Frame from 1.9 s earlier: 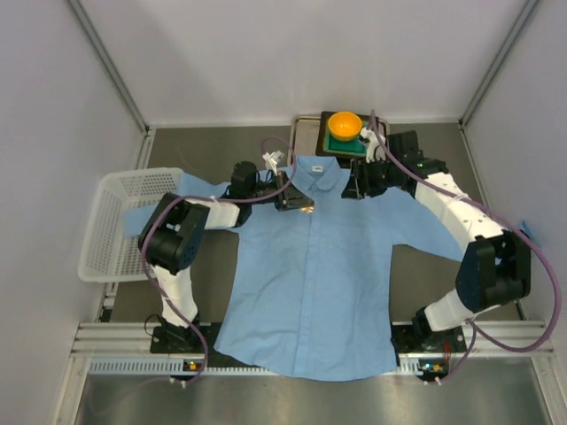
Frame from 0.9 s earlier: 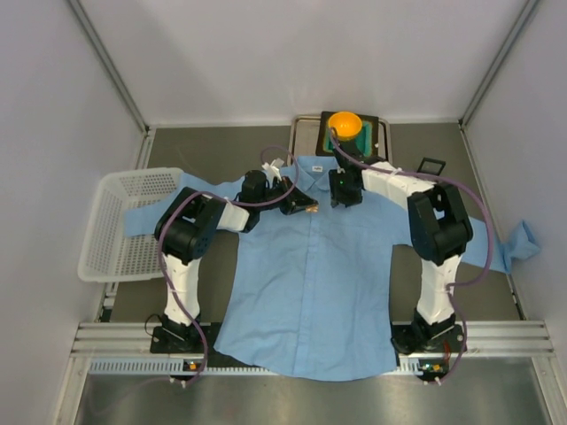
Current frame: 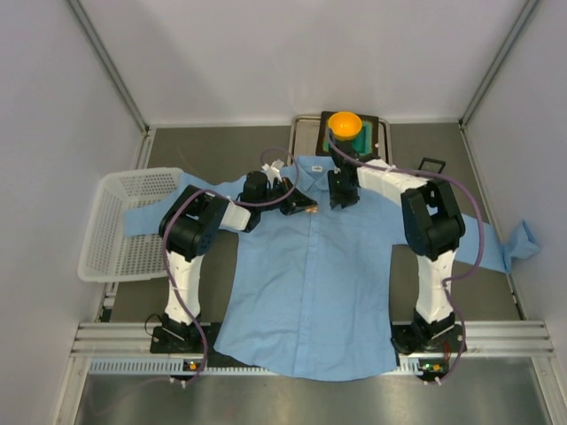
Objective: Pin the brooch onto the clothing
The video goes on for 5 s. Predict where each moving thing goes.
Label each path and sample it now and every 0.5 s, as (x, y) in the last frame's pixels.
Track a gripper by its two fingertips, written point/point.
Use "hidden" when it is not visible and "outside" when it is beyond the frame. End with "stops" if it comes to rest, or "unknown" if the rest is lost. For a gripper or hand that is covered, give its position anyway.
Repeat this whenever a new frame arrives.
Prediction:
robot's right gripper: (333, 207)/(341, 207) (330, 205)/(341, 204) (337, 208)/(337, 208) (332, 209)/(332, 209) (333, 206)/(333, 206) (332, 204)/(332, 204) stops

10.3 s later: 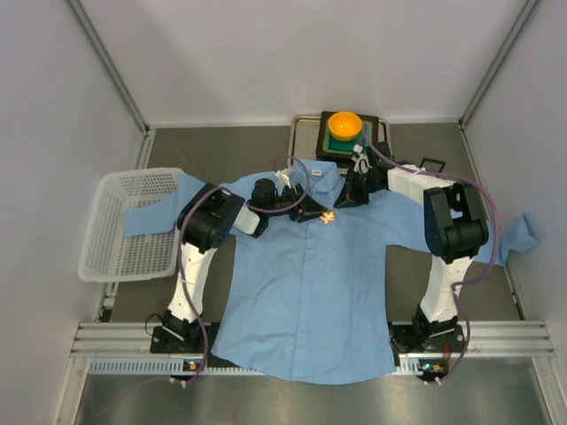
robot's left gripper: (323, 213)/(326, 209) (327, 209)/(327, 209) (329, 209)/(329, 209) (327, 211)/(330, 208) (330, 211)/(330, 211) (333, 210)/(333, 210) stops
robot's right gripper: (335, 207)/(335, 207) (334, 207)/(334, 207) (335, 207)/(335, 207) (336, 208)/(336, 208) (335, 208)/(335, 208) (336, 207)/(339, 207) (342, 193)/(354, 195) (340, 211)/(347, 212) (338, 210)/(342, 212) (337, 214)/(339, 214) (338, 216)/(338, 216)

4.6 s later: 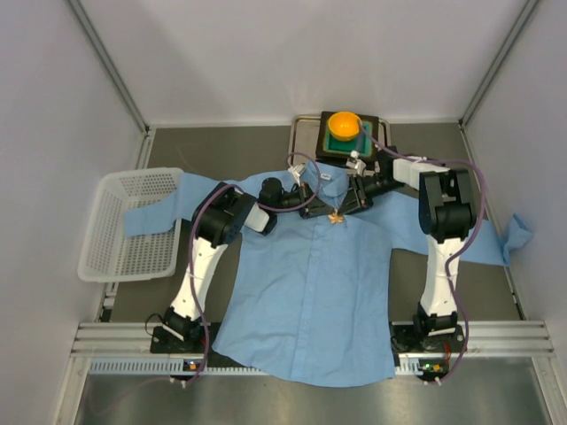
robot's left gripper: (335, 210)/(335, 210) (335, 210)/(335, 210) (334, 207)/(334, 207) (333, 206)/(333, 206) (332, 208)/(332, 208) (332, 206)/(332, 206) (332, 207)/(332, 207) (332, 208)/(332, 208) (327, 208)/(329, 206) (316, 211)/(320, 208) (291, 212)/(297, 209)
robot's right gripper: (337, 215)/(339, 215) (337, 216)/(338, 216) (336, 212)/(337, 213) (336, 211)/(336, 212) (335, 212)/(336, 213) (334, 209)/(335, 210) (333, 206)/(335, 207) (332, 203)/(335, 206) (345, 206)/(350, 207) (360, 209)/(364, 208) (365, 202)/(371, 200)

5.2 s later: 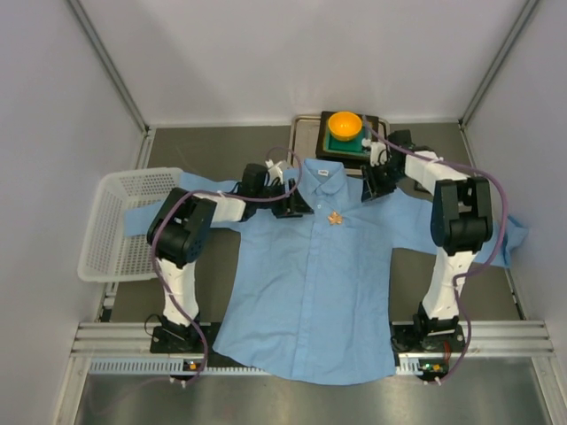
orange maple leaf brooch: (335, 218) (335, 218) (335, 219) (335, 219) (336, 220) (347, 216) (348, 215) (347, 214) (347, 212) stops
robot's left gripper: (302, 214)/(313, 211) (324, 210)/(335, 207) (323, 216)/(335, 213) (325, 217)/(334, 214) (328, 217)/(336, 215) (353, 210)/(360, 209) (324, 206)/(332, 203) (288, 203)/(294, 200) (262, 195)/(276, 192) (246, 178)/(258, 179) (248, 194)/(258, 193)
robot's right gripper: (363, 200)/(369, 199) (362, 201)/(369, 200) (355, 208)/(359, 208) (346, 219)/(349, 219) (346, 220)/(349, 220) (351, 217)/(355, 217) (374, 211)/(380, 211) (375, 204)/(381, 203) (371, 198)/(383, 194) (376, 200)/(387, 196) (368, 207)/(377, 203)

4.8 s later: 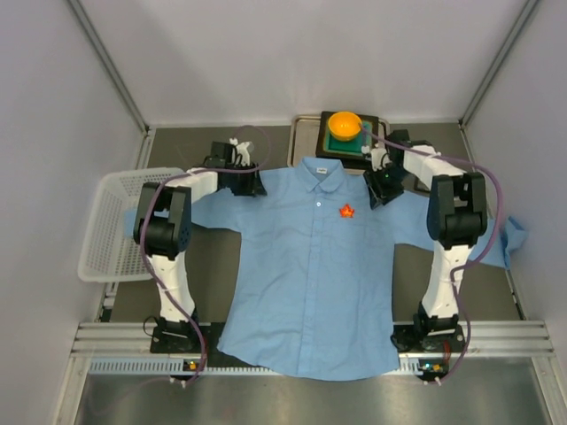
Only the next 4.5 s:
orange maple leaf brooch: (346, 211) (338, 209) (336, 208) (332, 207) (322, 206) stops
light blue shirt: (318, 265) (313, 263) (311, 263) (309, 262) (301, 261) stops
robot's left gripper: (256, 194)/(265, 193) (227, 194)/(236, 193) (239, 191)/(250, 191) (253, 196)/(263, 197) (234, 195)/(245, 195) stops
robot's right gripper: (372, 208)/(381, 205) (359, 206)/(368, 201) (352, 207)/(362, 202) (370, 200)/(384, 195) (412, 207)/(429, 204) (476, 238)/(495, 235) (463, 211)/(476, 207) (474, 215)/(479, 213) (502, 225)/(509, 220) (491, 213)/(497, 208)

